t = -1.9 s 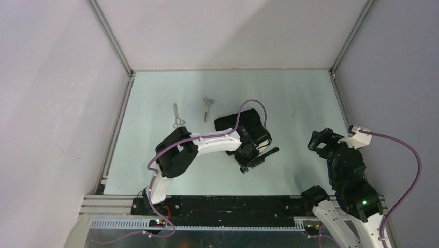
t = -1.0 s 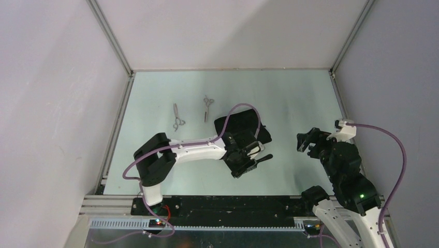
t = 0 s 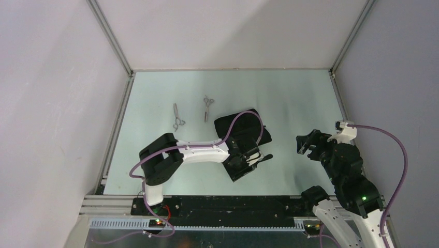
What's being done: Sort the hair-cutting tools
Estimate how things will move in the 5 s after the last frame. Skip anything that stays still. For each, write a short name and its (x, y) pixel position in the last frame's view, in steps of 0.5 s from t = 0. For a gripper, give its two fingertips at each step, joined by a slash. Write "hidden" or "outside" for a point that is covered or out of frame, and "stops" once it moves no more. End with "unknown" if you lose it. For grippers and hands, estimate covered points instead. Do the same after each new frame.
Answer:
robot's left gripper: (229, 170)/(235, 180) (230, 170)/(236, 179) (232, 172)/(235, 176) (232, 171)/(235, 175) (233, 171)/(235, 174) (235, 172)/(235, 172) (234, 165)/(240, 174) (235, 163)/(241, 175) (236, 166)/(239, 175) stops
robot's right gripper: (298, 136)/(316, 140) (297, 136)/(315, 140) (296, 136)/(314, 140) (290, 138)/(307, 141) (274, 153)/(286, 160) (271, 155)/(278, 164) (274, 155)/(283, 163) (278, 154)/(287, 163) stops

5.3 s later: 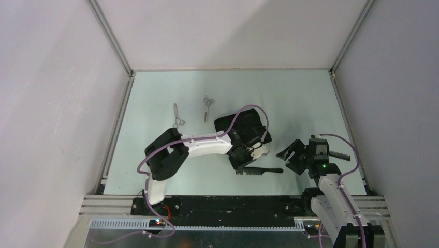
black comb with handle: (259, 171) (258, 172) (254, 170) (254, 170) (251, 171) (250, 171) (250, 172) stops
robot's left gripper: (238, 169)/(239, 171) (238, 168)/(238, 168) (230, 166)/(232, 168) (226, 160)/(236, 170) (226, 162)/(235, 174) (228, 171)/(235, 183) (228, 175)/(233, 185) (229, 177)/(232, 183) (231, 178)/(232, 180) stops
robot's right gripper: (277, 155)/(286, 164) (277, 158)/(286, 167) (274, 159)/(283, 168) (268, 160)/(277, 169) (263, 152)/(271, 161) (267, 145)/(275, 153) (269, 147)/(278, 155) (266, 152)/(274, 160) (262, 157)/(269, 166) (270, 159)/(278, 169) (267, 159)/(274, 168)

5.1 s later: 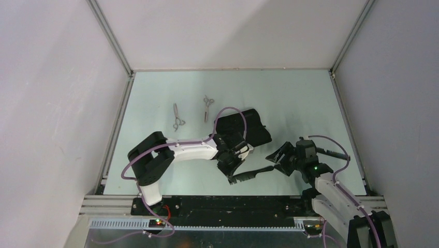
black comb with handle: (250, 175) (249, 173) (249, 173) (249, 173) (249, 173) (249, 172) (248, 171) (248, 170) (247, 163) (247, 156) (245, 150)
robot's left gripper: (230, 178)/(230, 178) (229, 179)/(229, 179) (229, 179)/(229, 179) (229, 179)/(229, 179) (229, 179)/(229, 179) (229, 179)/(229, 179) (229, 179)/(229, 179) (220, 167)/(230, 175) (214, 156)/(227, 160) (221, 156)/(231, 155) (231, 153)/(233, 152)
robot's right gripper: (266, 159)/(274, 167) (263, 156)/(269, 161) (263, 153)/(276, 158) (271, 154)/(283, 156) (267, 159)/(279, 167) (263, 162)/(270, 170) (262, 163)/(263, 164) (262, 162)/(262, 163) (260, 156)/(260, 157) (261, 146)/(262, 147) (261, 142)/(261, 143)

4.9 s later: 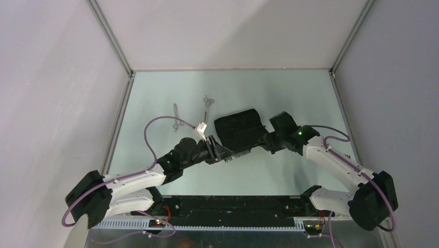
black comb with handle: (246, 151) (241, 146) (231, 138) (228, 141) (229, 144) (229, 150) (230, 152) (235, 150) (240, 149) (243, 147) (245, 145)
robot's left gripper: (229, 153)/(233, 152) (230, 150)/(230, 150) (211, 140)/(211, 140) (212, 147)/(212, 147) (213, 149)/(213, 149) (213, 154)/(213, 154) (214, 157)/(214, 157) (218, 156)/(218, 156) (225, 152)/(225, 152) (230, 150)/(230, 150) (229, 147)/(229, 147)
robot's right gripper: (261, 143)/(261, 144) (258, 137)/(259, 141) (249, 125)/(255, 130) (245, 140)/(250, 145) (243, 141)/(246, 146) (254, 138)/(257, 142) (259, 141)/(262, 145) stops

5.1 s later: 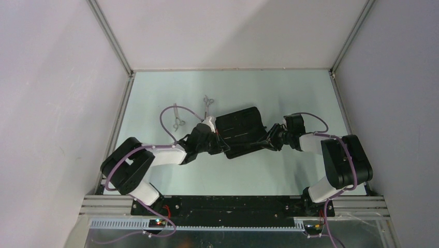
robot's left gripper: (229, 147)/(229, 147) (235, 149)/(235, 149) (228, 150)/(235, 149) (223, 151)/(231, 151) (224, 150)/(231, 150) (227, 147)/(234, 147) (227, 150)/(234, 150) (226, 150)/(233, 150) (231, 149)/(238, 149) (217, 134)/(228, 134) (166, 124)/(186, 119)
robot's right gripper: (258, 142)/(261, 145) (258, 142)/(261, 145) (258, 142)/(261, 145) (259, 143)/(262, 146) (259, 143)/(262, 146) (259, 143)/(262, 146) (259, 143)/(262, 146) (258, 143)/(262, 146) (258, 143)/(262, 146) (262, 138)/(269, 143) (307, 130)/(321, 145)

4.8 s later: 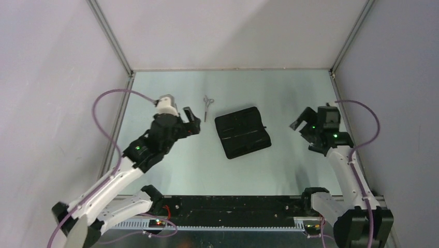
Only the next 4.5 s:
straight black comb: (329, 153) (329, 153) (329, 153) (324, 152) (309, 149) (294, 147) (291, 153) stops
robot's left gripper: (179, 123)/(199, 119) (150, 127)/(172, 125) (145, 132)/(168, 130) (145, 132)/(168, 130) (143, 131)/(166, 129) (148, 131)/(170, 130) (176, 139)/(194, 142) (172, 133)/(191, 137) (167, 134)/(187, 138) (167, 134)/(187, 138)
robot's right gripper: (291, 126)/(306, 138) (320, 140)/(329, 158) (320, 144)/(327, 159) (317, 141)/(323, 152) (302, 141)/(306, 145) (282, 158)/(287, 161) (275, 154)/(289, 161) (289, 149)/(303, 159) (288, 147)/(299, 154) (287, 147)/(293, 150)

